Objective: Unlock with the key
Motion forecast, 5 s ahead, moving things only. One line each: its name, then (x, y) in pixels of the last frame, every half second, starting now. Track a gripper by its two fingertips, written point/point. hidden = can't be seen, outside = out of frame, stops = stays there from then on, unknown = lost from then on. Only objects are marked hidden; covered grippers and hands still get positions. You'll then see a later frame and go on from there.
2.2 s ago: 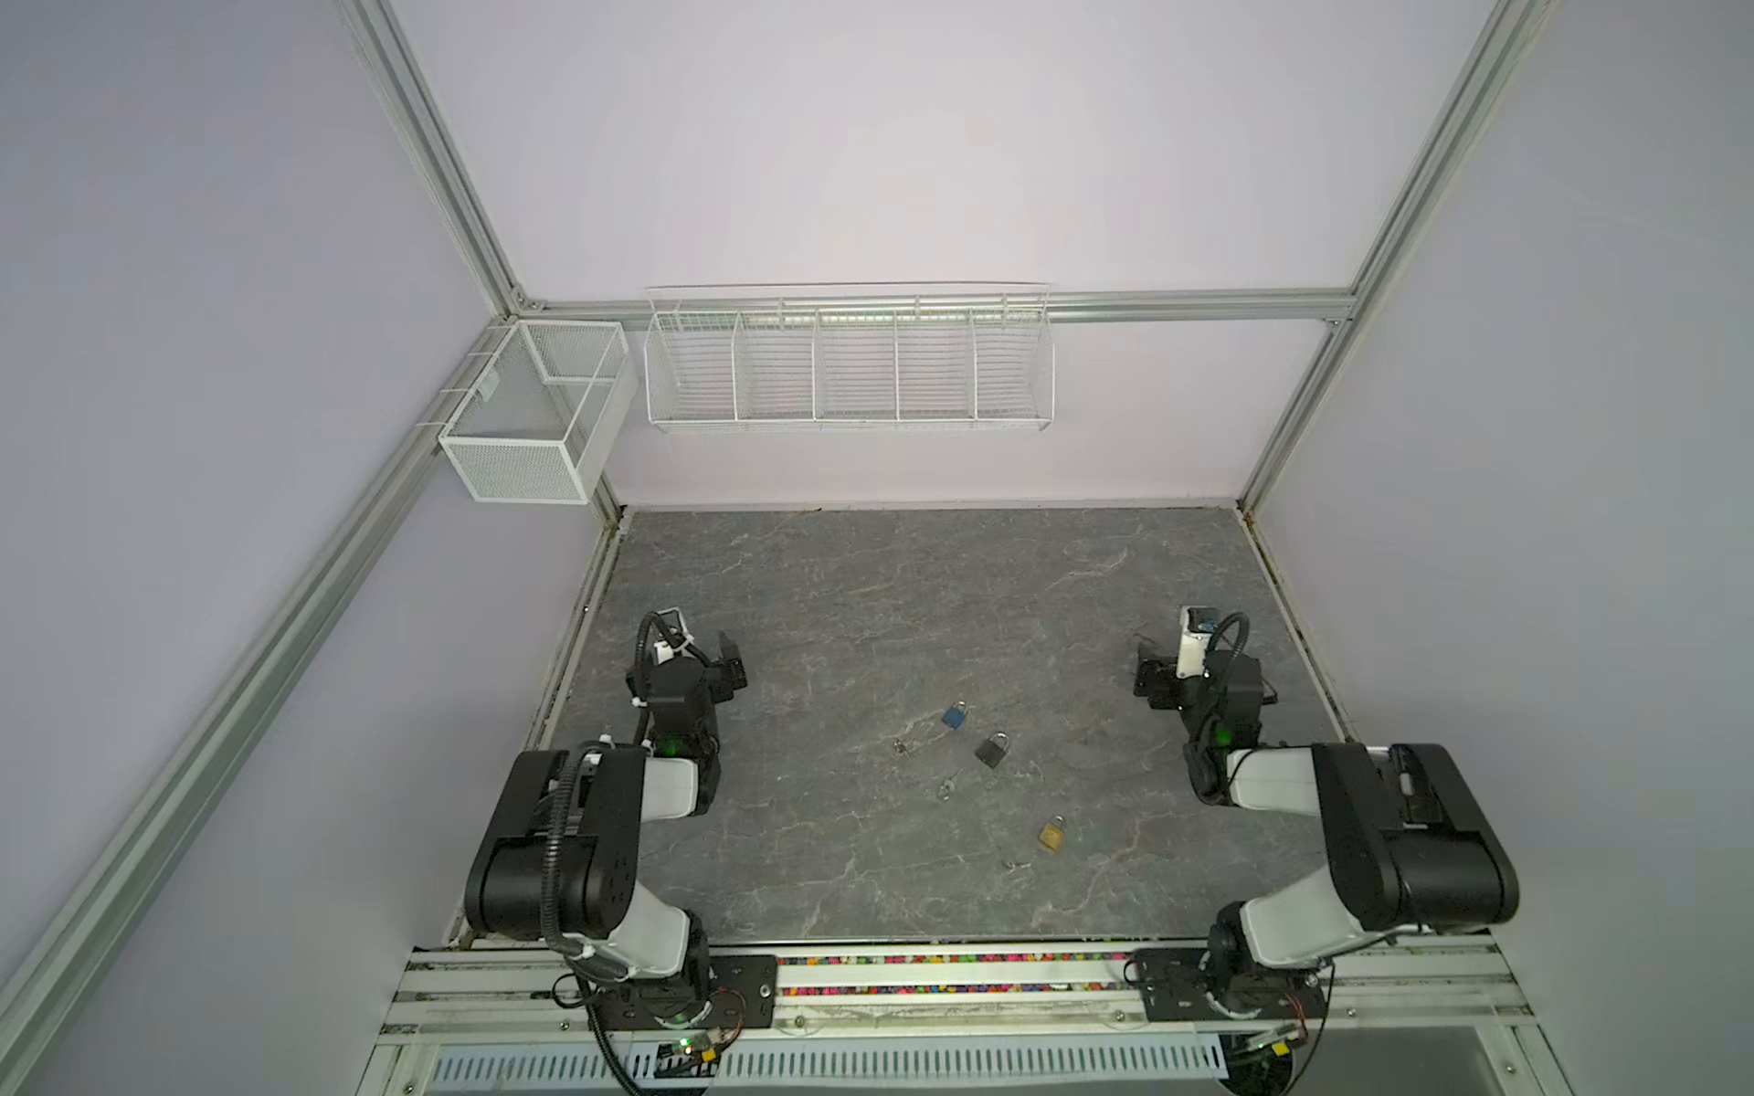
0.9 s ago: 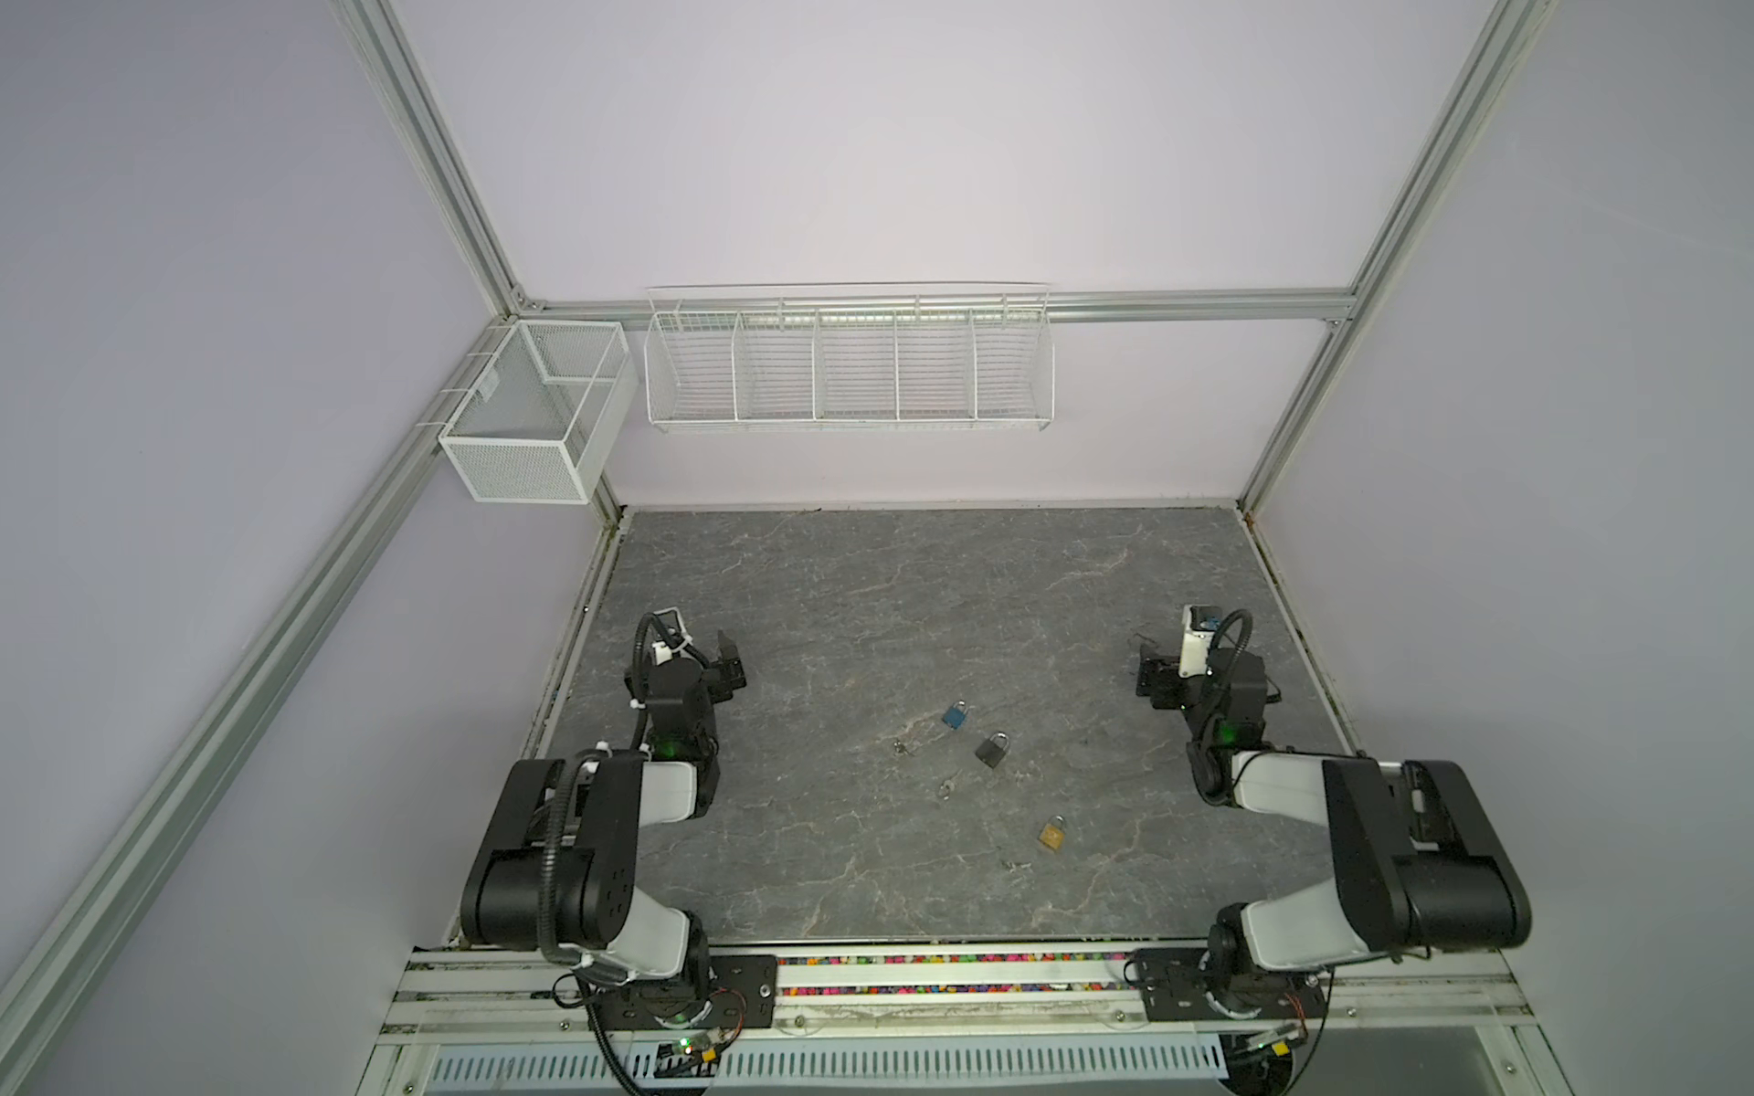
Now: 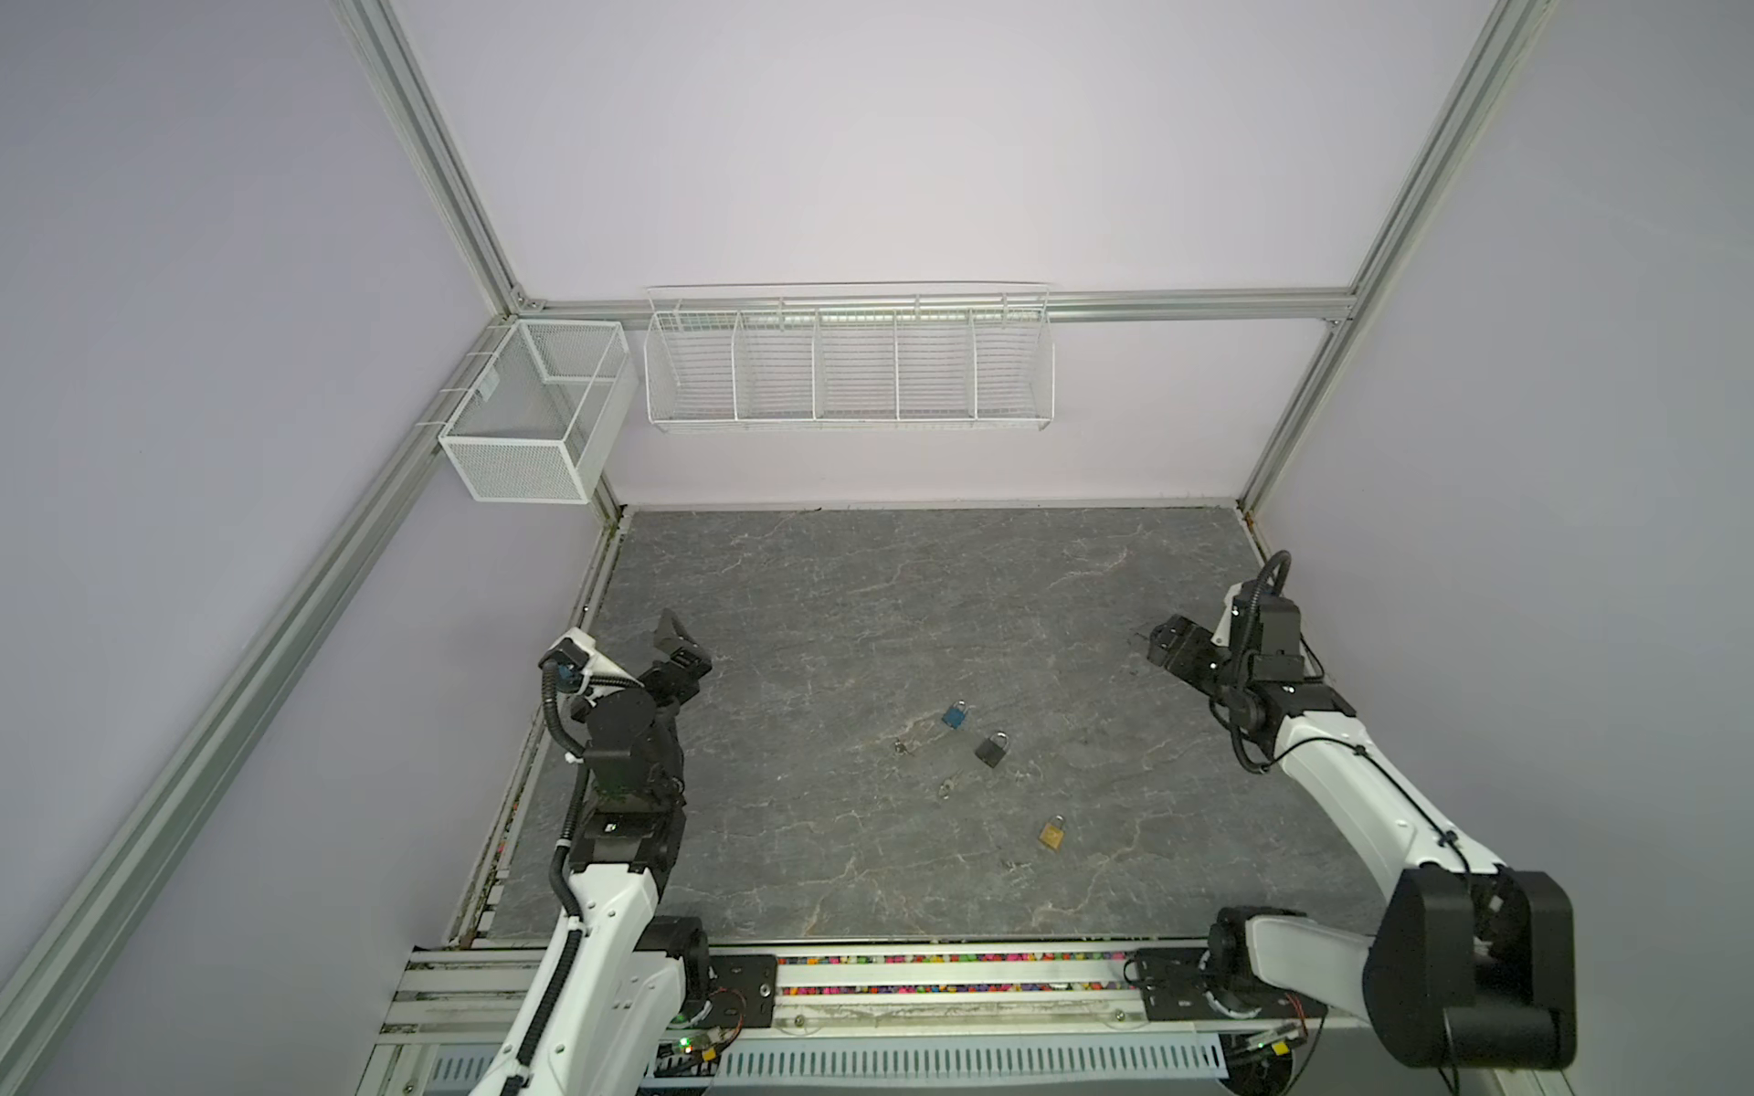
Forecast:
small silver key: (902, 745) (902, 745) hidden hidden hidden hidden hidden hidden hidden hidden (929, 644)
robot's left gripper: (607, 661)/(669, 616) (709, 668)/(763, 639) (845, 711)/(888, 703) (884, 738)/(911, 735) (889, 743)/(904, 742) (893, 740)/(898, 740) (895, 738)/(898, 737) (903, 688)/(907, 688) (914, 640)/(918, 639) stops
robot's right gripper: (1153, 633)/(1204, 663) (1059, 679)/(1113, 690) (1005, 741)/(1059, 740) (999, 740)/(1054, 740) (997, 739)/(1052, 740) (995, 741)/(1050, 741) (991, 741)/(1046, 741) (966, 728)/(1020, 714) (919, 720)/(949, 687) (916, 695)/(936, 667) (913, 676)/(929, 653)

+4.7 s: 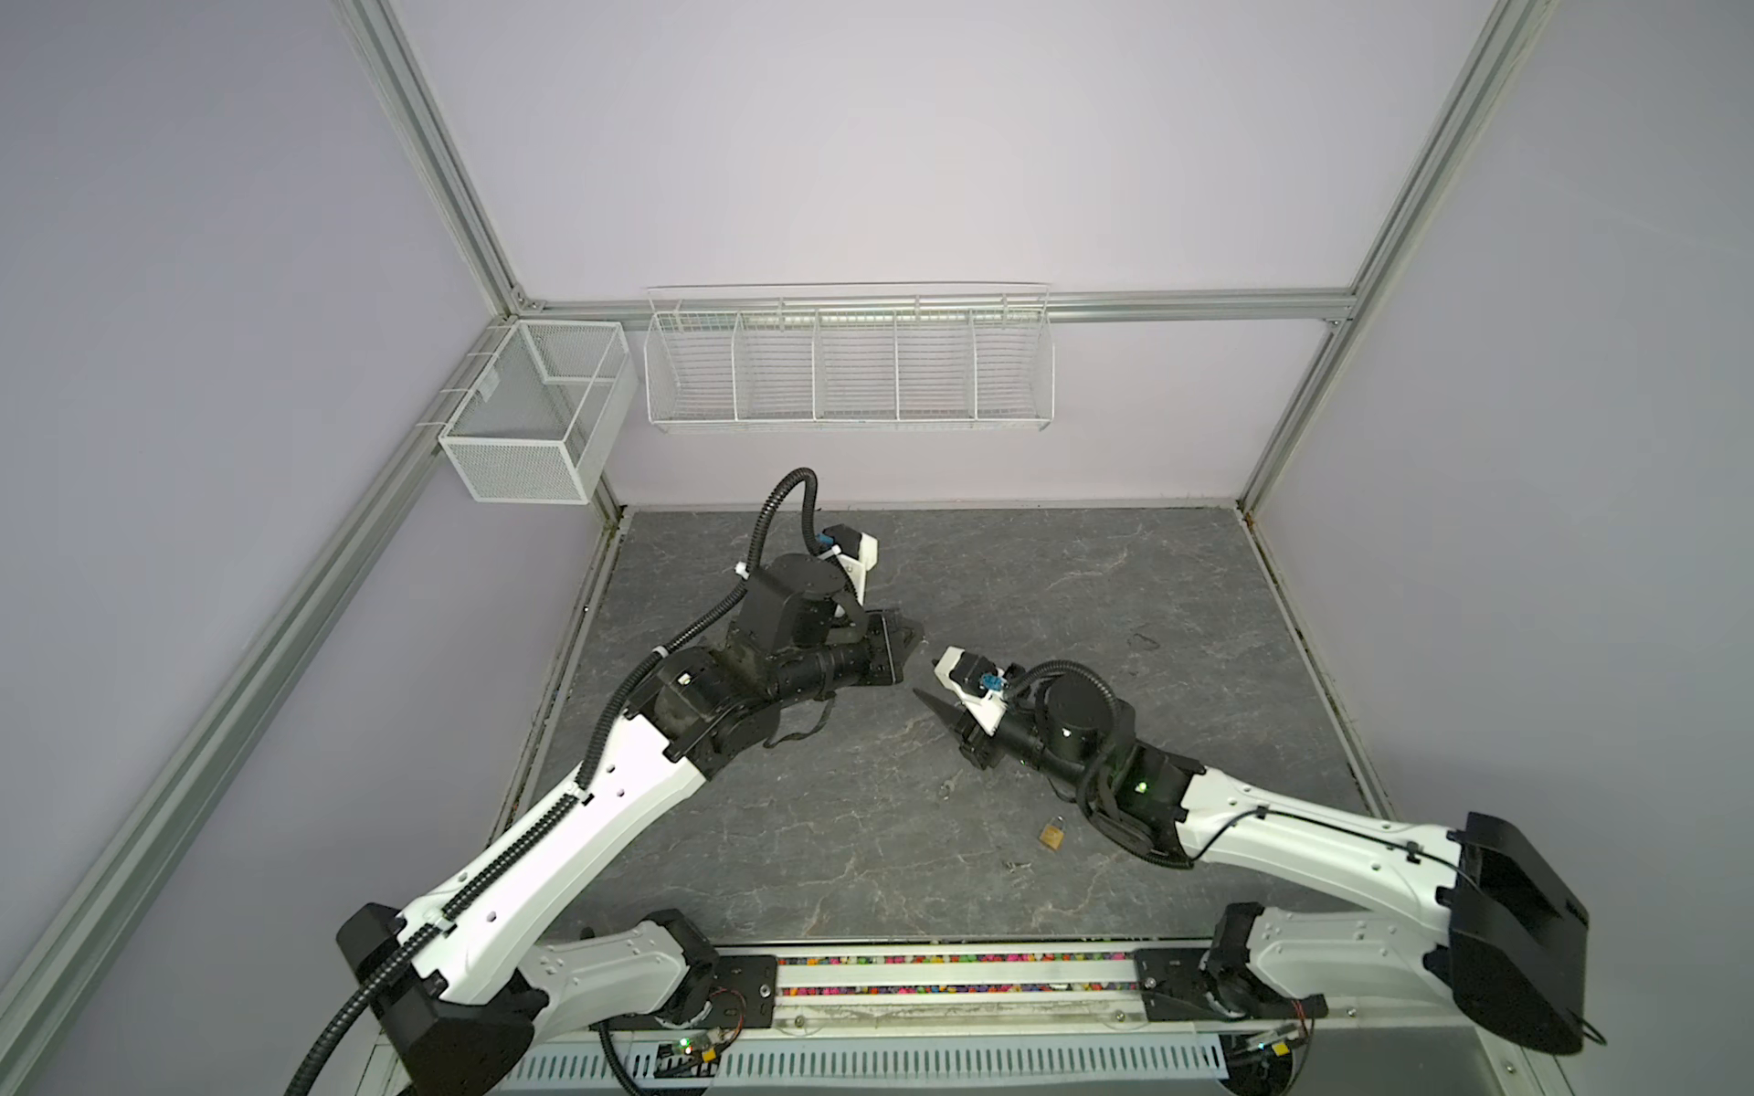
small silver key: hidden (929, 644) (931, 642) (933, 640) (933, 635) (916, 629) (908, 619) stops
robot's right gripper: (914, 691)/(932, 665) (913, 668)/(926, 648) (918, 655)/(921, 650) (924, 647)/(926, 644) (933, 637)/(935, 635) (923, 629)/(925, 626) (901, 613)/(903, 610) stops

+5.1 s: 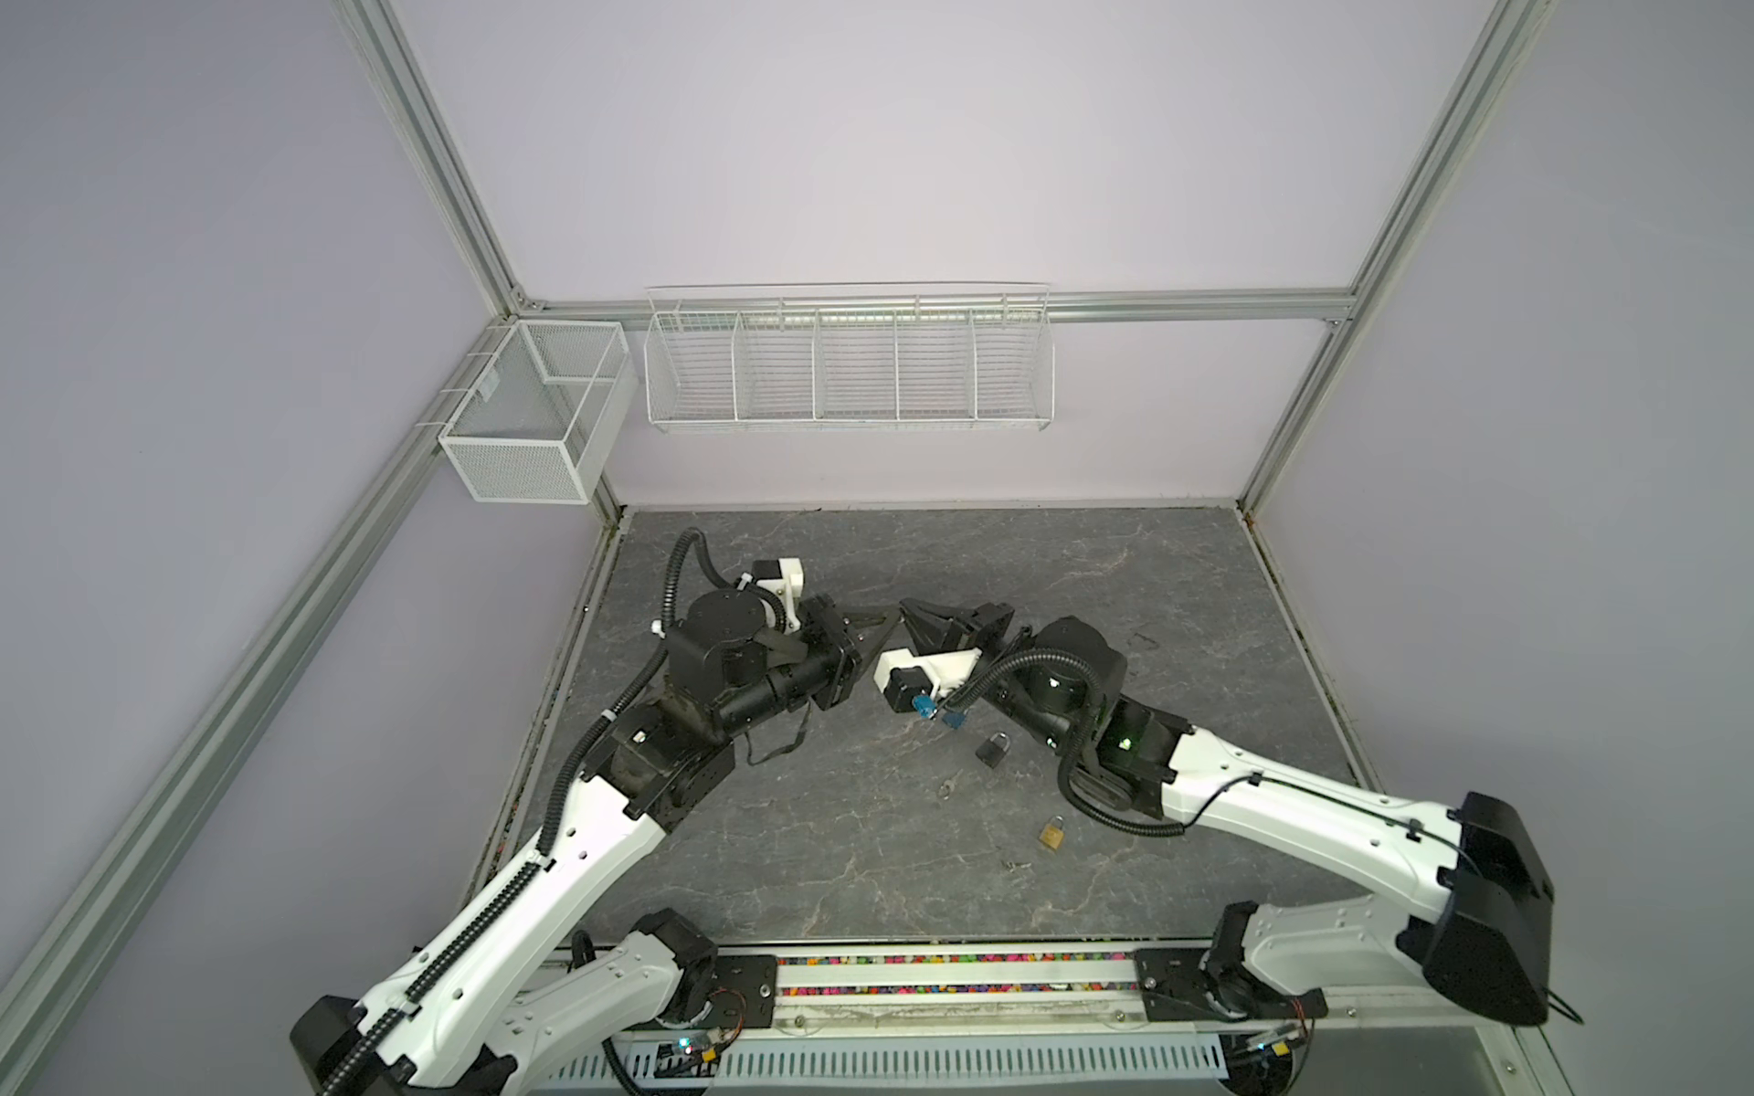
small silver key: (902, 614) (899, 614) (893, 575) (929, 559) (937, 551) (937, 551) (935, 553) (935, 553) (935, 553) (948, 564) (953, 598)
robot's left gripper: (896, 617)/(897, 614) (895, 611)/(896, 608) (880, 584)/(882, 581) (915, 570)/(917, 569) (928, 560)/(930, 559) (927, 558)/(929, 557) (928, 559)/(930, 558) (929, 560)/(931, 560) (928, 561)/(930, 560) (882, 578)/(898, 573) (933, 611)/(945, 613)
robot's right gripper: (899, 610)/(901, 603) (886, 625)/(895, 598) (964, 594)/(988, 551) (982, 559)/(995, 562) (966, 548)/(967, 554) (943, 549)/(945, 553) (942, 536)/(943, 539) (936, 532)/(937, 534) (934, 532)/(934, 532) (950, 539)/(950, 540) (943, 583)/(944, 583)

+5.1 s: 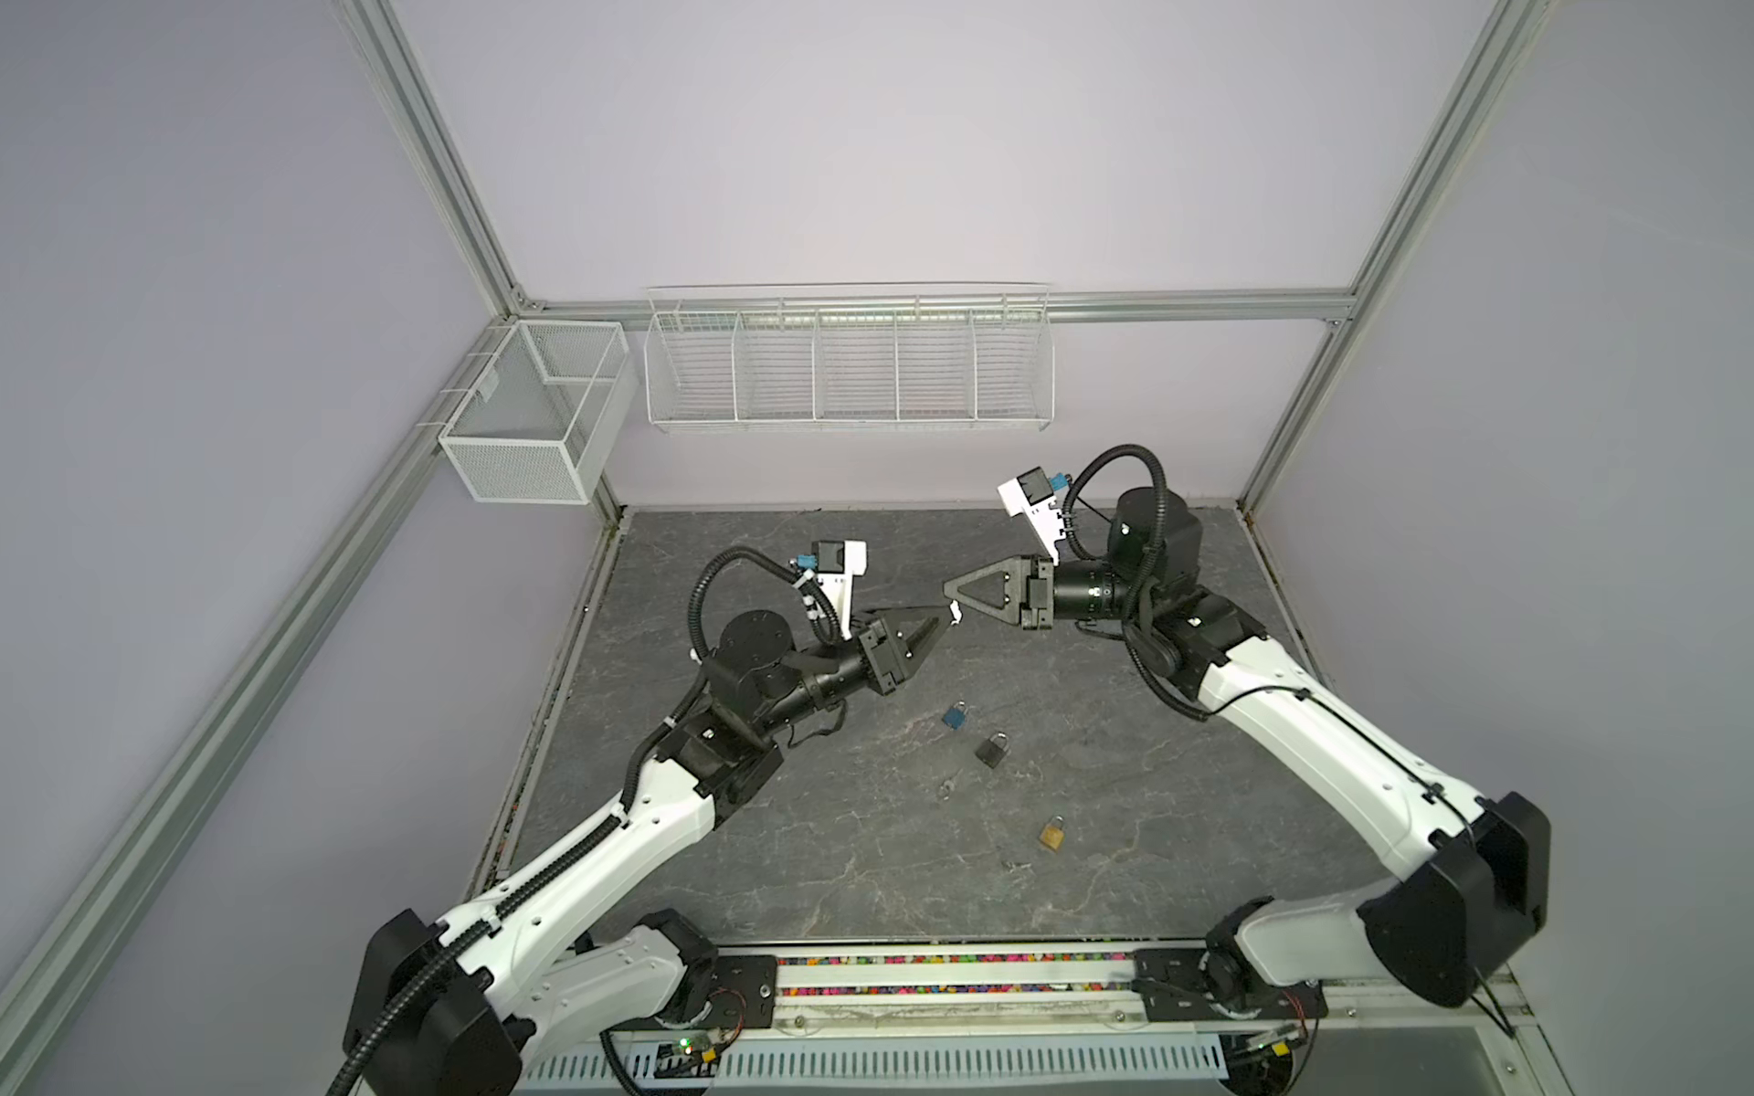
small silver key: (954, 606) (956, 608) (958, 605) (950, 587) (946, 568) (946, 559) (946, 556) (943, 555) (943, 564) (943, 581) (943, 599)
robot's left gripper: (939, 612)/(950, 614) (949, 610)/(952, 611) (951, 604)/(952, 605) (941, 582)/(942, 582) (940, 566)/(941, 566) (941, 563)/(942, 563) (939, 562)/(941, 561) (938, 560)/(939, 559) (932, 564)/(938, 563) (927, 567)/(940, 567) (946, 574)/(951, 574)

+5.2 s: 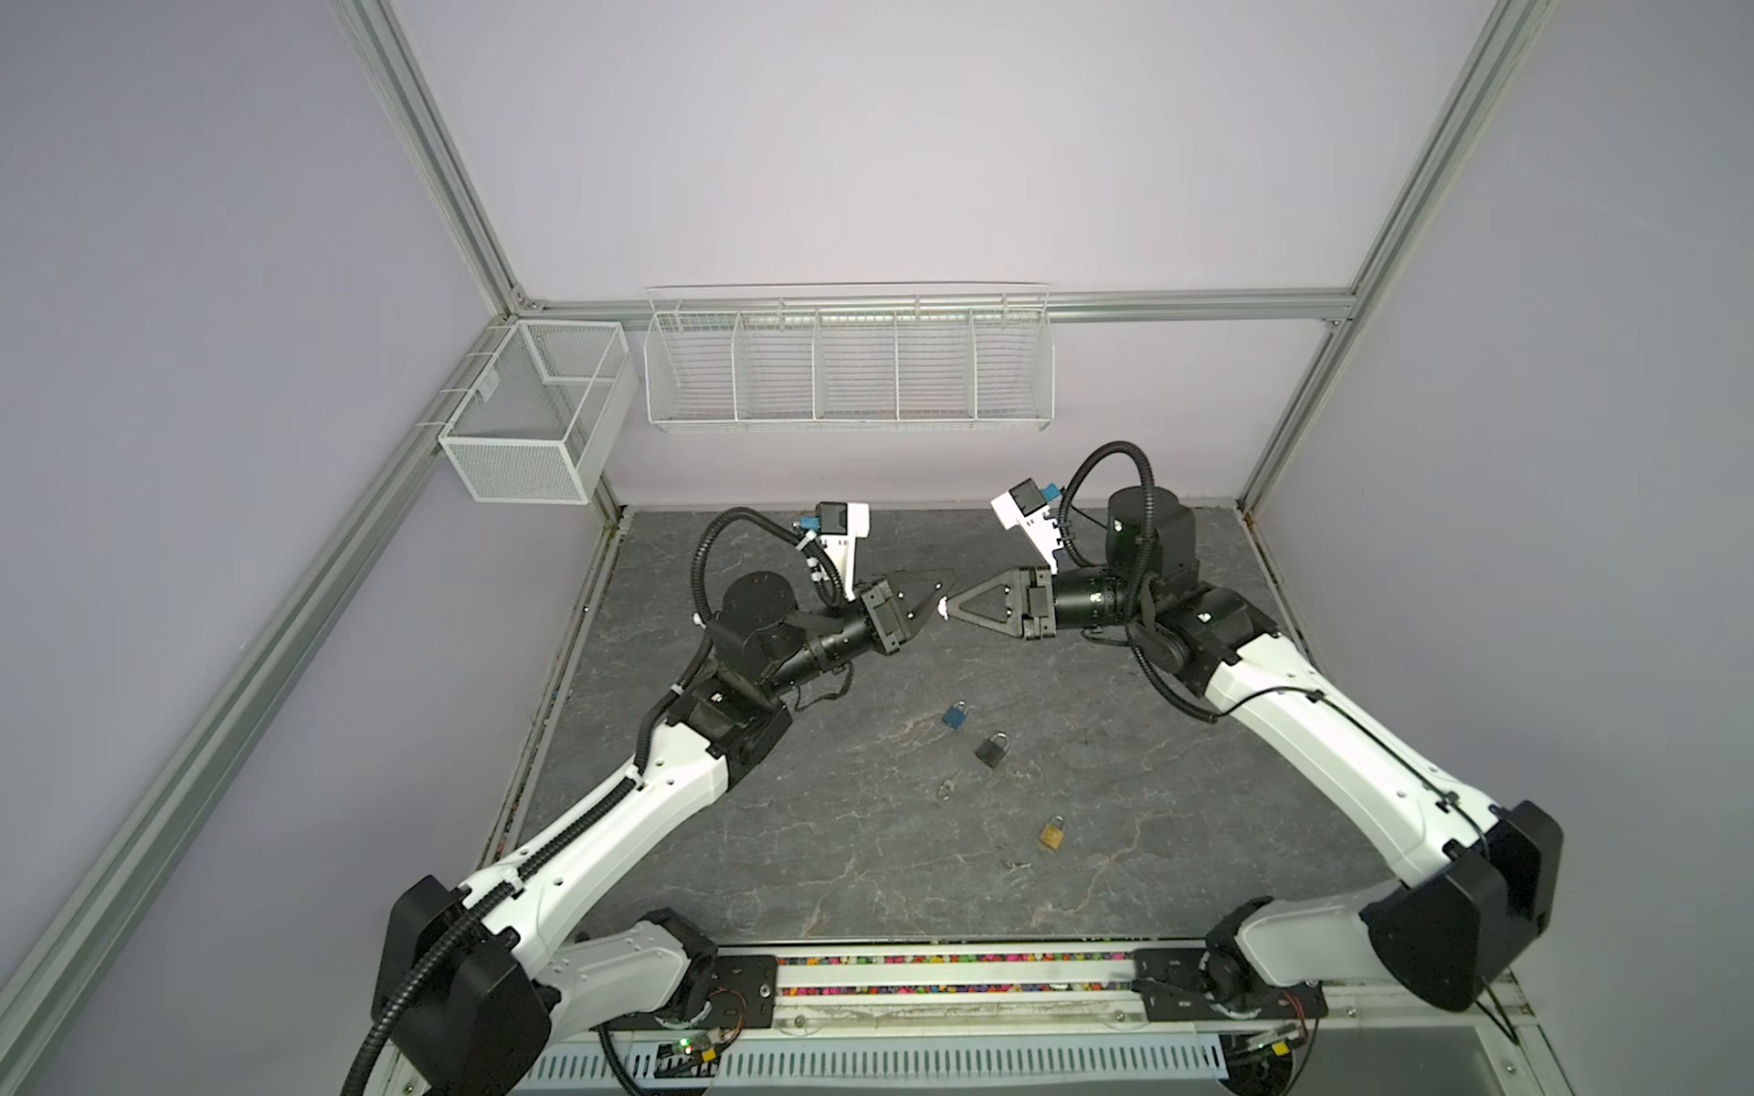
small silver key: (943, 606) (945, 591) (948, 573) (945, 562) (944, 565) (943, 567) (984, 603) (1040, 728) stops
robot's left gripper: (950, 577)/(952, 577) (944, 559)/(945, 559) (950, 541)/(952, 541) (948, 536)/(950, 536) (946, 539)/(948, 539) (945, 541)/(947, 541) (909, 558)/(931, 555) (937, 674)/(969, 681) (945, 701)/(977, 716) stops
robot's right gripper: (945, 608)/(946, 608) (948, 609)/(953, 607) (953, 578)/(950, 575) (945, 566)/(944, 566) (944, 568)/(944, 568) (947, 570)/(947, 570) (990, 608)/(991, 608) (1046, 735)/(1048, 735) stops

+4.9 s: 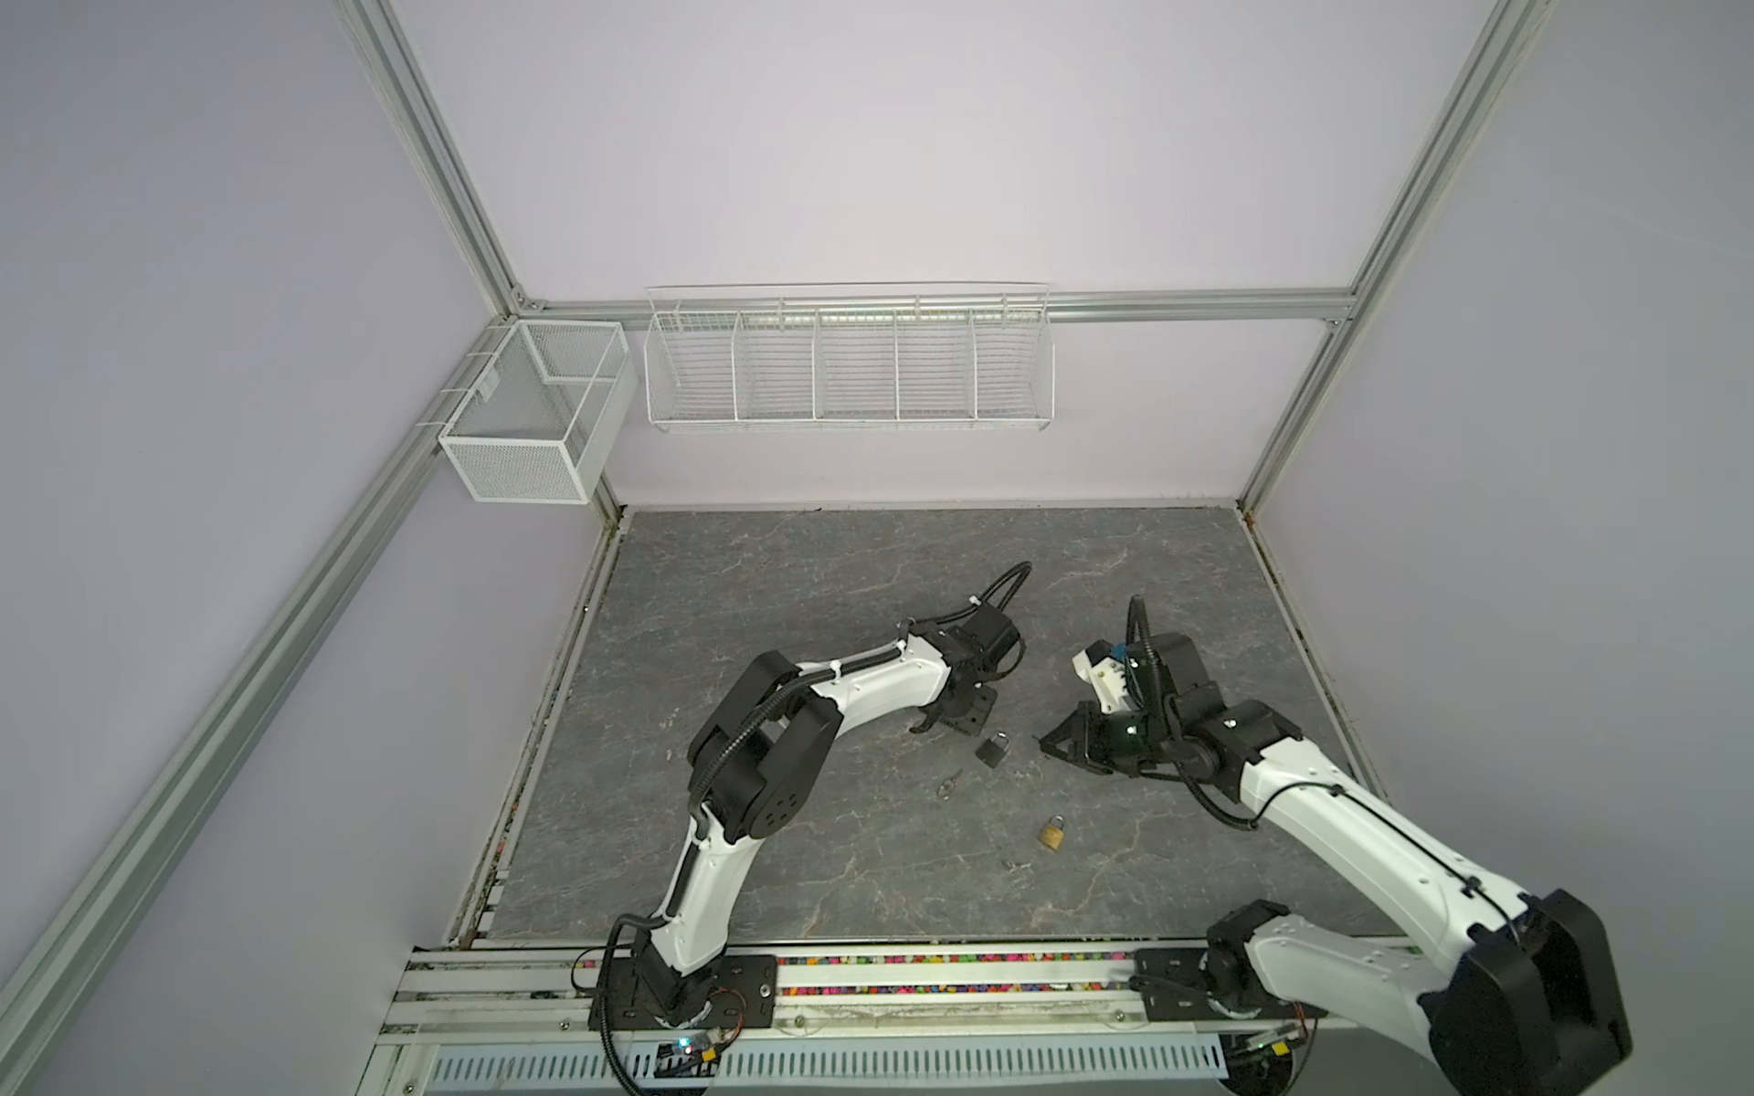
small silver key: (1039, 740) (1035, 741) (1024, 747) (988, 730) (951, 703) (932, 690) (926, 687) stops
robot's left gripper: (949, 708)/(971, 720) (952, 713)/(969, 722) (950, 711)/(965, 715) (946, 668)/(960, 661) (920, 674)/(931, 663) (907, 675)/(916, 662) stops
robot's right gripper: (1041, 746)/(1044, 747) (1041, 747)/(1043, 748) (1031, 753)/(1033, 753) (987, 739)/(990, 739) (952, 708)/(954, 708) (936, 696)/(938, 695) (930, 692)/(932, 692) stops

